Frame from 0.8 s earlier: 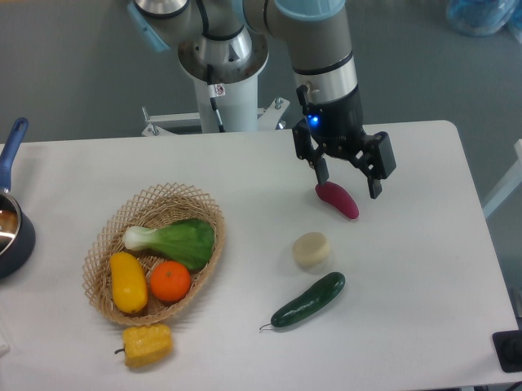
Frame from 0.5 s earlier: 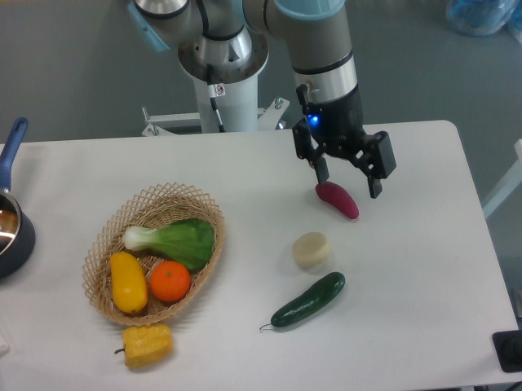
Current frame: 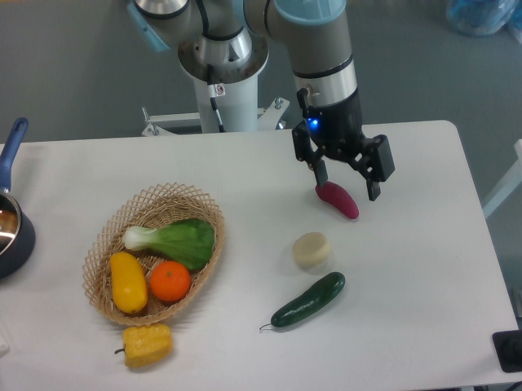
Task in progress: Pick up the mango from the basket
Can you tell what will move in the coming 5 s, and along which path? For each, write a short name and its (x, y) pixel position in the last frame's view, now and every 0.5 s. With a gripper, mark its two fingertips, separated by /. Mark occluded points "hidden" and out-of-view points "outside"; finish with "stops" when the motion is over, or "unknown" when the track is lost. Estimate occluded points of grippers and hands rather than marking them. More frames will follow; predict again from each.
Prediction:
gripper: (380, 189)/(331, 178) (368, 213)/(316, 206) (295, 245)/(241, 238) (238, 251)/(183, 252) (188, 277)/(138, 273) (170, 291)/(123, 282) (169, 304)/(124, 294) (167, 303)/(124, 293) (163, 300)/(120, 289) (161, 296)/(119, 286) (148, 294)/(130, 290)

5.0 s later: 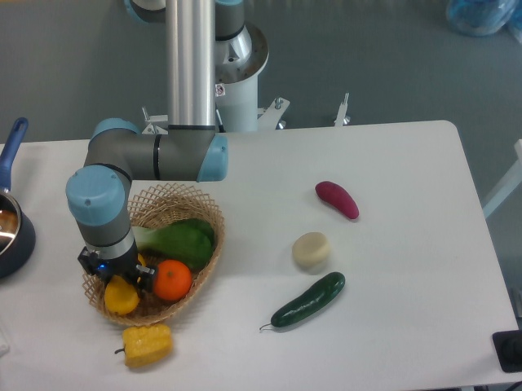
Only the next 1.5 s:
yellow mango: (125, 284) (125, 282) (189, 284) (271, 288)
gripper: (148, 294)/(130, 290) (139, 289)/(129, 286) (242, 296)/(227, 294) (322, 294)/(303, 290)

